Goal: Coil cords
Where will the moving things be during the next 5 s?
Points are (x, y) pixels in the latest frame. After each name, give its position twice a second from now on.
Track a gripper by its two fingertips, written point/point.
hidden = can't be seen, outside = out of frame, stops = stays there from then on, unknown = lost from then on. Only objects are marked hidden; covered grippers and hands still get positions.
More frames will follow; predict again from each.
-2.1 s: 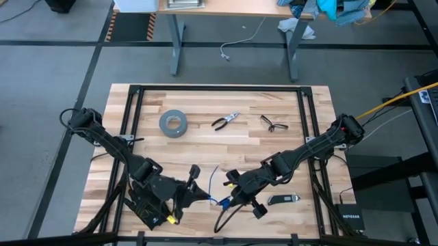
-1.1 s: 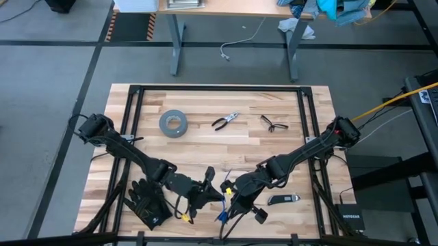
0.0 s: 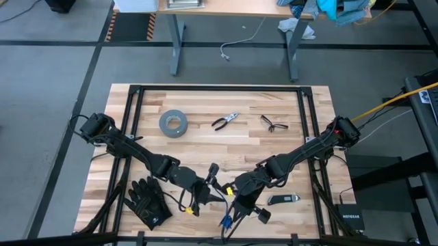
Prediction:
blue cable: (225, 213) (229, 217) (229, 217) (230, 218) (230, 219) (229, 218) (228, 221) (225, 219) (220, 209) (221, 200) (221, 196)
robot's left gripper: (228, 193)/(225, 199) (226, 190)/(223, 196) (224, 190)/(221, 197) (221, 190)/(218, 196) (220, 188)/(218, 194) (218, 189)/(218, 190) (220, 191)/(220, 191) (225, 200)/(225, 200) (223, 204)/(223, 204) (220, 202)/(220, 202) (213, 196)/(213, 196)
robot's right gripper: (235, 223)/(235, 223) (238, 226)/(238, 226) (238, 226)/(238, 226) (240, 228)/(240, 228) (240, 228)/(240, 228) (239, 227)/(239, 227) (236, 227)/(236, 227) (231, 226)/(231, 226) (224, 208)/(224, 208) (229, 197)/(229, 197) (232, 191)/(232, 191)

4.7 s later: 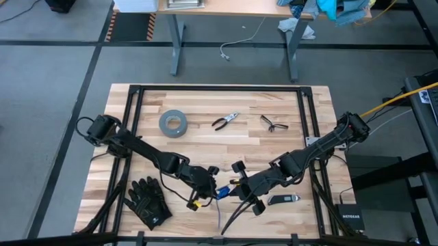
blue cable: (221, 197) (222, 195) (222, 193) (223, 195) (224, 187) (223, 192) (221, 196) (219, 200) (219, 204) (220, 210) (223, 215)
robot's left gripper: (217, 198)/(217, 199) (211, 196)/(211, 197) (208, 194)/(208, 194) (209, 192)/(209, 192) (212, 185)/(212, 185) (213, 187)/(213, 190) (217, 190)/(216, 192) (218, 186)/(217, 188) (221, 179)/(220, 182) (229, 181)/(229, 183) (228, 182)/(227, 184)
robot's right gripper: (230, 194)/(230, 194) (233, 190)/(233, 190) (235, 189)/(235, 189) (234, 193)/(234, 193) (233, 189)/(233, 189) (231, 196)/(231, 196) (230, 200)/(230, 200) (229, 207)/(229, 207) (229, 211)/(229, 211) (231, 216)/(231, 216) (234, 218)/(234, 218)

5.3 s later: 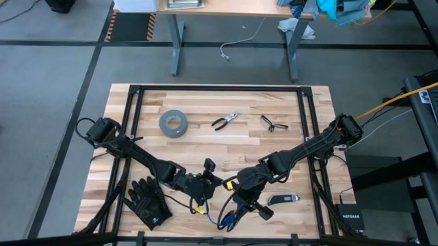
blue cable: (225, 217) (238, 221) (227, 202) (226, 199) (227, 199) (229, 200) stops
robot's left gripper: (223, 180)/(222, 182) (201, 181)/(201, 183) (208, 192)/(209, 195) (209, 179)/(211, 184) (216, 167)/(220, 180) (224, 164)/(228, 177) (229, 163)/(232, 174) (230, 168)/(231, 173) (228, 172)/(229, 175) stops
robot's right gripper: (237, 220)/(237, 220) (245, 223)/(245, 223) (234, 206)/(234, 206) (233, 204)/(233, 204) (236, 205)/(236, 205) (238, 207)/(238, 207) stops

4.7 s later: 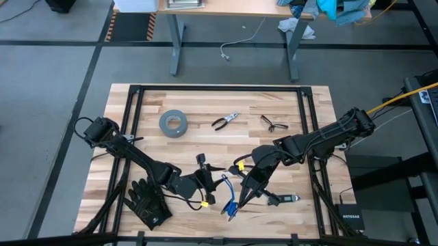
blue cable: (231, 202) (231, 201) (228, 200) (220, 193) (220, 185) (219, 185) (219, 186) (219, 189) (218, 194) (216, 198) (217, 204)
robot's left gripper: (226, 169)/(227, 177) (227, 172)/(227, 173) (229, 175)/(229, 176) (221, 188)/(221, 188) (218, 191)/(218, 191) (208, 198)/(208, 198) (201, 199)/(201, 199) (203, 186)/(203, 186) (210, 182)/(210, 182) (219, 186)/(219, 186) (220, 195)/(220, 195)
robot's right gripper: (239, 207)/(239, 207) (239, 207)/(239, 207) (236, 206)/(235, 205) (226, 191)/(226, 191) (228, 183)/(228, 183) (230, 181)/(230, 181) (233, 181)/(233, 181) (231, 190)/(231, 190) (227, 198)/(227, 198) (223, 202)/(223, 202) (224, 206)/(224, 206)

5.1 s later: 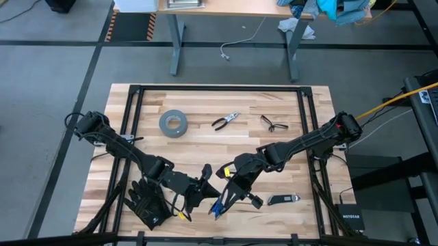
blue cable: (218, 206) (220, 207) (223, 211) (227, 216) (226, 216) (225, 215) (223, 213) (216, 206) (210, 199) (207, 187) (206, 189)
robot's left gripper: (219, 196)/(219, 196) (222, 197)/(222, 197) (219, 202)/(219, 202) (218, 208)/(218, 208) (217, 208)/(217, 208) (213, 209)/(213, 209) (218, 200)/(218, 200) (215, 196)/(215, 196) (211, 192)/(209, 197) (206, 190)/(206, 196) (203, 187)/(203, 194)
robot's right gripper: (225, 206)/(225, 206) (229, 210)/(229, 210) (232, 211)/(232, 211) (237, 217)/(237, 217) (237, 215)/(237, 215) (238, 215)/(238, 215) (235, 216)/(235, 216) (223, 209)/(223, 209) (217, 197)/(217, 197) (216, 192)/(216, 192) (216, 193)/(216, 193)

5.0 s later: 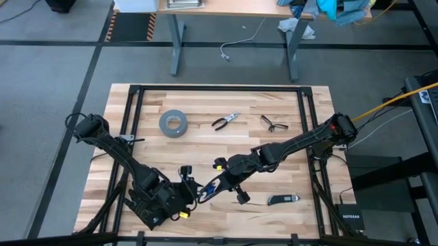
robot's left gripper: (203, 187)/(203, 194) (202, 189)/(202, 192) (204, 191)/(205, 194) (206, 190)/(206, 191) (206, 191)/(206, 192) (206, 192)/(206, 192) (205, 185)/(205, 185) (211, 181)/(211, 181) (212, 181)/(212, 181) (209, 186)/(209, 186) (208, 187)/(208, 187)
robot's right gripper: (216, 193)/(216, 193) (216, 193)/(216, 193) (216, 194)/(216, 194) (216, 194)/(216, 194) (216, 194)/(216, 194) (217, 195)/(216, 194) (211, 188)/(208, 177) (205, 187)/(204, 178) (204, 183)/(203, 182) (205, 186)/(204, 186) (211, 189)/(210, 188)

